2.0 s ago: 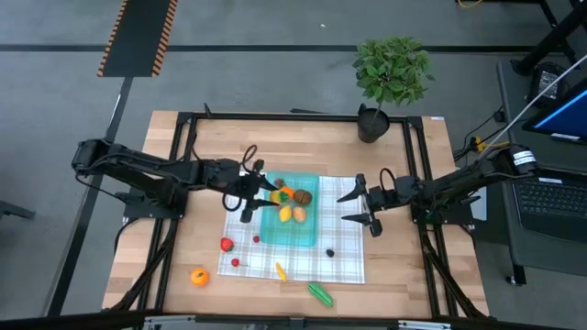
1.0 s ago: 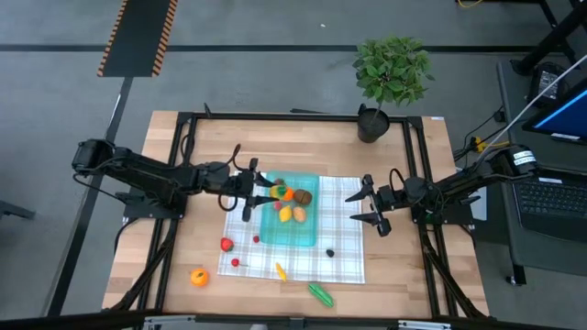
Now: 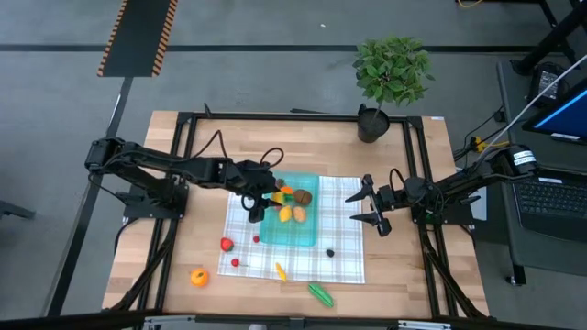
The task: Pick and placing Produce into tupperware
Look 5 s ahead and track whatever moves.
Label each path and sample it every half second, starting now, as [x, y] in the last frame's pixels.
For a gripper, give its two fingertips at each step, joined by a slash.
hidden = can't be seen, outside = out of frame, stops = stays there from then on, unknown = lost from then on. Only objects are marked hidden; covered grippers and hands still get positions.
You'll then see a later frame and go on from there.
yellow bell pepper: [281, 198] [280, 208] [279, 215] [277, 216] [276, 217] [276, 220] stops
robot's left gripper: [282, 195]/[281, 204] [282, 201]/[281, 209] [280, 214]/[278, 222] [280, 212]/[279, 223] [280, 210]/[279, 223] [286, 205]/[283, 223] [280, 212]/[275, 231] [261, 219]/[254, 238] [256, 220]/[249, 239] stops
robot's right gripper: [350, 218]/[345, 203] [350, 218]/[345, 203] [349, 218]/[345, 203] [349, 218]/[344, 203] [349, 219]/[344, 204] [349, 218]/[344, 204] [344, 218]/[339, 203] [336, 230]/[332, 214] [346, 235]/[342, 219] [347, 237]/[343, 222] [342, 253]/[339, 238]

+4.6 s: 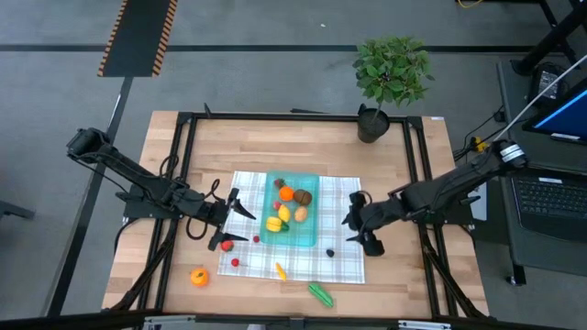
blackberry: [330, 253] [330, 253] [330, 253] [330, 253] [330, 253] [330, 253] [328, 254] [330, 242] [330, 233] [329, 224] [320, 218]
robot's right gripper: [347, 241]/[343, 225] [340, 255]/[337, 240] [334, 260]/[331, 245] [332, 264]/[329, 250] [331, 261]/[329, 252] [331, 259]/[330, 254] [330, 259]/[329, 254] [331, 247]/[330, 241] [331, 234]/[330, 229] [331, 230]/[330, 224] [317, 222]/[316, 216]

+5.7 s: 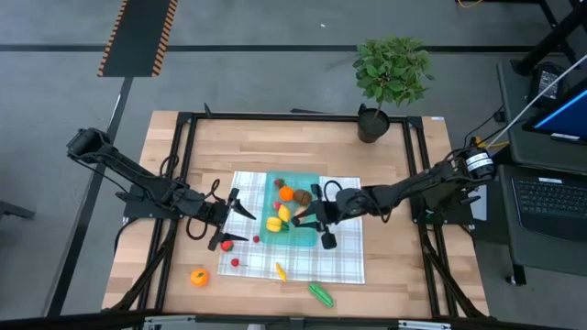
blackberry: [295, 221] [302, 220] [301, 216] [298, 212] [294, 210] [293, 209] [293, 209] [286, 205] stops
robot's right gripper: [295, 226]/[294, 220] [305, 227]/[303, 221] [304, 223]/[303, 217] [299, 216]/[298, 211] [295, 214]/[294, 209] [294, 213]/[294, 208] [295, 214]/[293, 206] [291, 211]/[291, 201] [292, 205]/[290, 195] [299, 204]/[298, 194] [299, 204]/[298, 194]

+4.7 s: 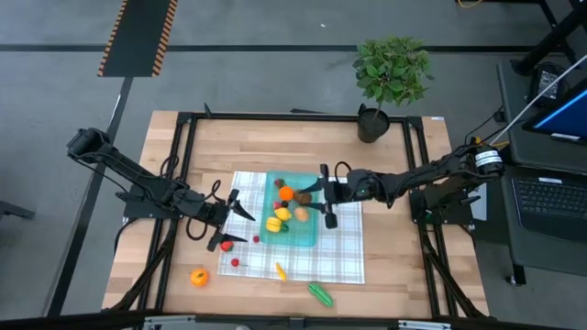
robot's left gripper: [255, 221]/[248, 241] [256, 220]/[248, 240] [255, 220]/[246, 243] [243, 225]/[232, 247] [239, 229]/[227, 248] [237, 232]/[225, 251] [237, 232]/[226, 251] [234, 233]/[222, 252] [233, 237]/[222, 253] stops

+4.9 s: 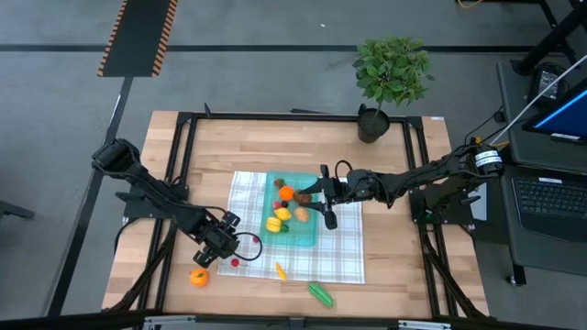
large red strawberry: hidden hidden hidden [233, 229] [231, 228] [234, 215] [238, 204] [247, 195] [263, 190] [274, 189] [276, 191]
robot's left gripper: [231, 241]/[224, 250] [230, 239]/[223, 249] [234, 233]/[227, 243] [240, 225]/[234, 237] [238, 224]/[233, 236] [238, 219]/[233, 231] [244, 195]/[243, 207] [250, 189]/[250, 201] [268, 185]/[268, 196] [280, 185]/[279, 196] [278, 188]/[277, 199]
robot's right gripper: [299, 204]/[298, 194] [299, 205]/[298, 194] [299, 205]/[298, 194] [299, 205]/[298, 195] [299, 206]/[298, 196] [299, 206]/[298, 196] [299, 206]/[298, 196] [304, 199]/[303, 188] [311, 196]/[310, 186] [311, 197]/[310, 187] [311, 202]/[311, 192]

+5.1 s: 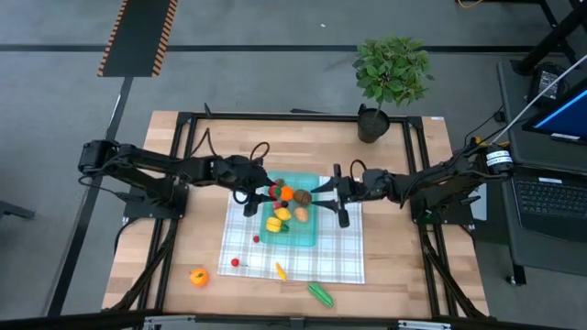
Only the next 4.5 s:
robot's left gripper: [278, 189]/[277, 199] [279, 192]/[278, 203] [279, 192]/[278, 204] [281, 187]/[280, 200] [273, 195]/[270, 210] [263, 215]/[258, 231] [256, 229]/[250, 245] [256, 231]/[250, 246] stops
robot's right gripper: [312, 203]/[311, 193] [312, 204]/[311, 194] [312, 204]/[311, 195] [312, 205]/[311, 195] [316, 224]/[314, 214] [314, 241]/[312, 229] [317, 249]/[316, 237] stops

